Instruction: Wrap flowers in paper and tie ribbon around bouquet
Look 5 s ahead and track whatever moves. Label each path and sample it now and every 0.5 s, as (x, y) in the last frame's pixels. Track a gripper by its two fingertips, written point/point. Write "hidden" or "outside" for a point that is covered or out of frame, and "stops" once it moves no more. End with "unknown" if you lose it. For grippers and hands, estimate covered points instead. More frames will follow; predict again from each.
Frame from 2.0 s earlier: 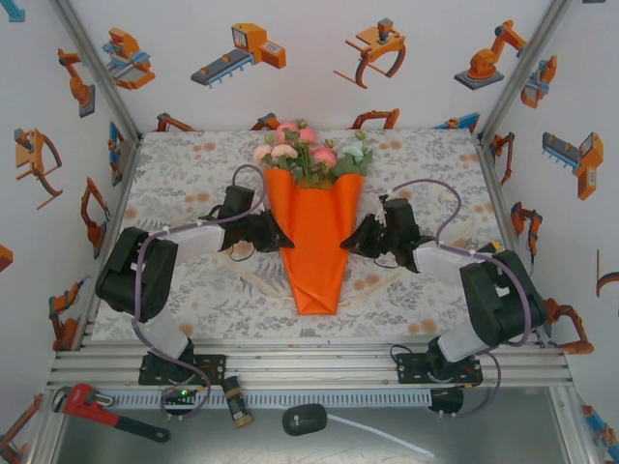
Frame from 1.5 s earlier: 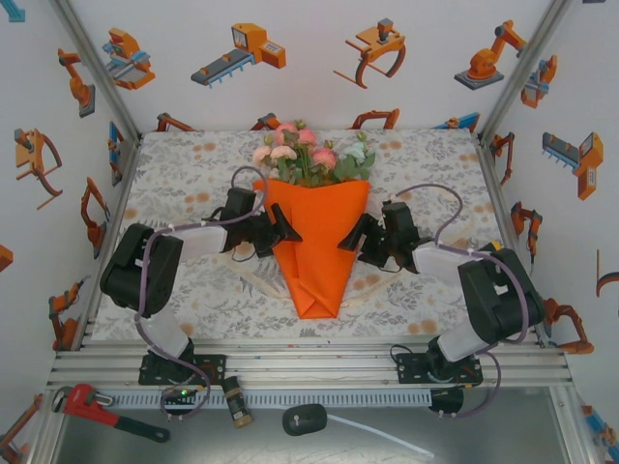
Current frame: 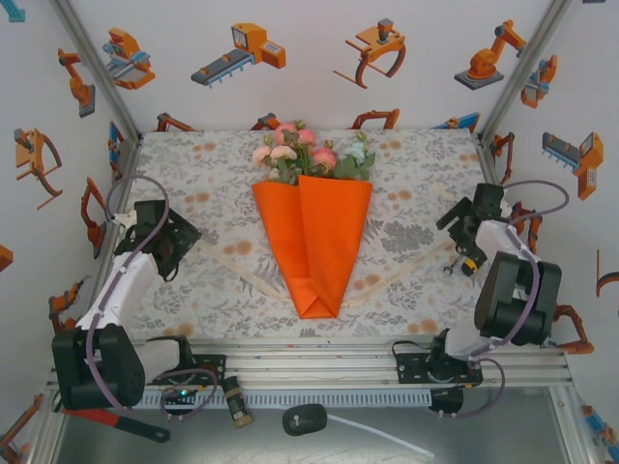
robot's left gripper: (161, 252)/(182, 229) (158, 254)/(179, 229) (199, 239)/(214, 226) (297, 253)/(305, 252) (301, 261)/(311, 260) (277, 246)/(292, 241) (303, 251)/(315, 245) (305, 243)/(305, 243) (300, 251)/(300, 251) (293, 254)/(293, 254) (292, 255)/(292, 255)
robot's right gripper: (455, 222)/(473, 241) (473, 198)/(490, 214) (410, 204)/(427, 212) (370, 239)/(383, 244) (336, 252)/(348, 255) (319, 259)/(330, 261) (317, 261)/(328, 262) (333, 230)/(349, 233) (353, 216)/(367, 221) (352, 213)/(357, 215) (350, 225)/(353, 227)

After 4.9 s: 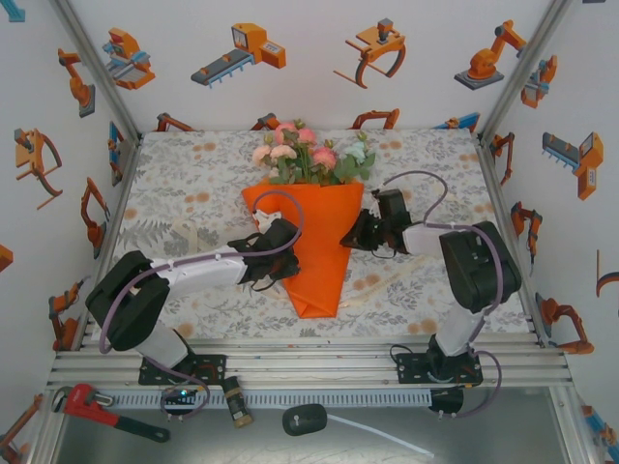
robot's left gripper: (292, 255)/(292, 255) (292, 255)/(292, 255) (292, 255)/(292, 255) (292, 256)/(292, 256) (290, 256)/(290, 256) (290, 255)/(290, 255) (284, 255)/(293, 252) (274, 250)/(293, 245) (271, 246)/(291, 240) (258, 234)/(279, 227) (257, 231)/(278, 225)
robot's right gripper: (347, 230)/(351, 232) (361, 194)/(363, 197) (373, 190)/(376, 194) (336, 270)/(336, 270) (343, 263)/(343, 263) (356, 209)/(356, 209) (367, 186)/(367, 186) (374, 190)/(374, 190) (374, 193)/(374, 193) (412, 178)/(425, 187) (472, 203)/(488, 216)

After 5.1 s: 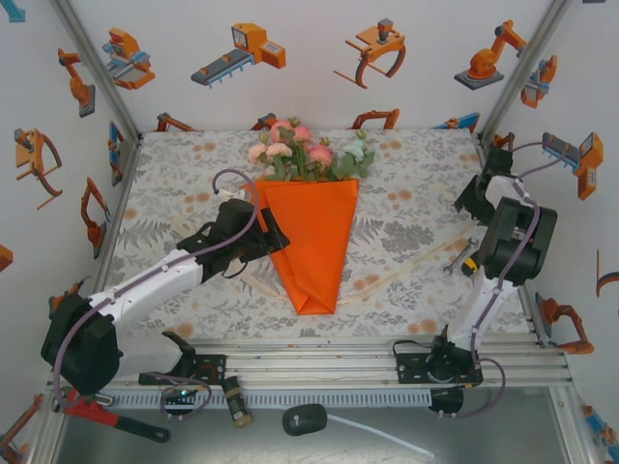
cream ribbon: (324, 269) (324, 269) (322, 268) (321, 256) (320, 243) (319, 232) (314, 222) (300, 227) (286, 237) (292, 233) (285, 236)
robot's left gripper: (258, 233)/(279, 226) (210, 237)/(230, 223) (182, 251)/(197, 238) (199, 250)/(207, 243) (208, 220)/(208, 220) (206, 210)/(206, 210) (216, 206)/(216, 206) (235, 231)/(235, 231) (233, 234)/(233, 234) (299, 190)/(321, 194) (170, 205)/(189, 185)
robot's right gripper: (471, 203)/(486, 213) (472, 202)/(472, 202) (447, 188)/(447, 188) (447, 184)/(447, 184) (458, 161)/(458, 161) (460, 142)/(460, 142) (432, 134)/(432, 134) (261, 154)/(268, 153) (264, 173)/(281, 169) (327, 176)/(345, 180) (272, 195)/(286, 183)

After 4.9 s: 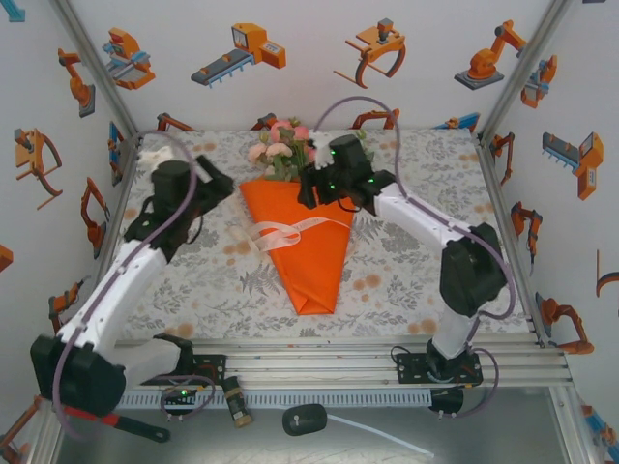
cream ribbon: (285, 236) (285, 236) (286, 235) (292, 230) (302, 222) (309, 218) (309, 218) (309, 218) (309, 218) (312, 212) (314, 208)
robot's left gripper: (198, 183)/(220, 168) (158, 252)/(172, 227) (164, 254)/(177, 228) (172, 245)/(188, 221) (207, 235)/(227, 221) (270, 203)/(291, 206) (251, 192)/(275, 192) (218, 209)/(243, 200) (219, 210)/(244, 200) (226, 209)/(251, 200) (317, 203)/(334, 215)
robot's right gripper: (297, 185)/(313, 178) (236, 221)/(241, 207) (251, 230)/(252, 227) (245, 199)/(245, 199) (305, 162)/(306, 162) (329, 180)/(344, 181) (300, 192)/(310, 182) (291, 190)/(292, 174) (291, 198)/(291, 192) (297, 157)/(297, 157) (361, 89)/(361, 89)

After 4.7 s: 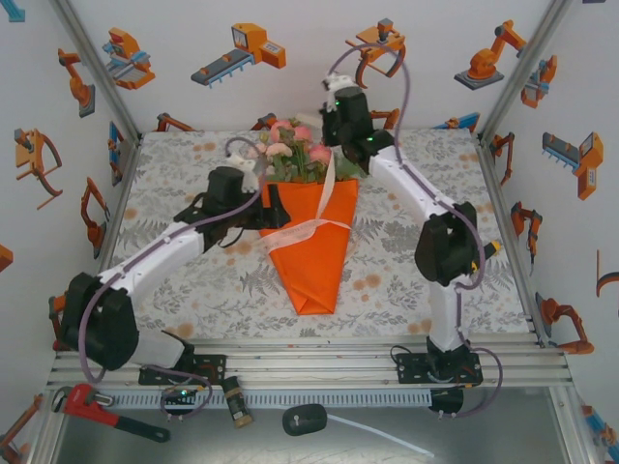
cream ribbon: (313, 209) (314, 208) (315, 208) (316, 212) (318, 217) (315, 221) (312, 225) (309, 227) stops
robot's left gripper: (264, 202)/(286, 203) (330, 205)/(346, 222) (326, 205)/(339, 225) (330, 221)/(330, 221) (331, 205)/(331, 205) (331, 202)/(331, 202) (331, 195)/(331, 195) (329, 195)/(329, 195) (327, 194)/(327, 194) (324, 194)/(324, 194) (320, 195)/(320, 195)
robot's right gripper: (327, 116)/(327, 116) (353, 92)/(353, 92) (344, 105)/(344, 105) (350, 109)/(350, 109) (345, 162)/(345, 162) (353, 191)/(361, 195) (336, 229)/(344, 234) (341, 220)/(353, 230) (349, 234)/(350, 234) (333, 218)/(345, 221) (308, 231)/(325, 223)

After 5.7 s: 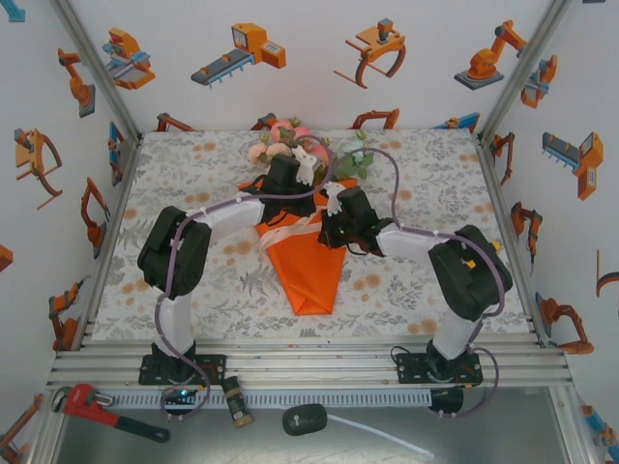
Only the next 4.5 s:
orange wrapping paper: (304, 236) (304, 236) (304, 236) (304, 236) (303, 236) (300, 235) (300, 219) (297, 224) stops
cream ribbon: (305, 228) (305, 228) (306, 228) (307, 228) (308, 232) (311, 247) (310, 241) (304, 250) stops
robot's left gripper: (319, 196)/(320, 196) (278, 188)/(294, 187) (225, 248)/(232, 234) (244, 247)/(247, 236) (202, 228)/(202, 228) (163, 249)/(163, 249) (133, 265)/(133, 265) (161, 248)/(163, 231) (215, 257)/(223, 239) (221, 228)/(238, 221)
robot's right gripper: (318, 226)/(318, 226) (332, 199)/(332, 199) (337, 198)/(337, 198) (338, 197)/(338, 197) (422, 168)/(422, 168) (484, 198)/(484, 198) (517, 198)/(517, 198) (474, 171)/(480, 190) (368, 213)/(378, 227) (321, 233)/(331, 223)

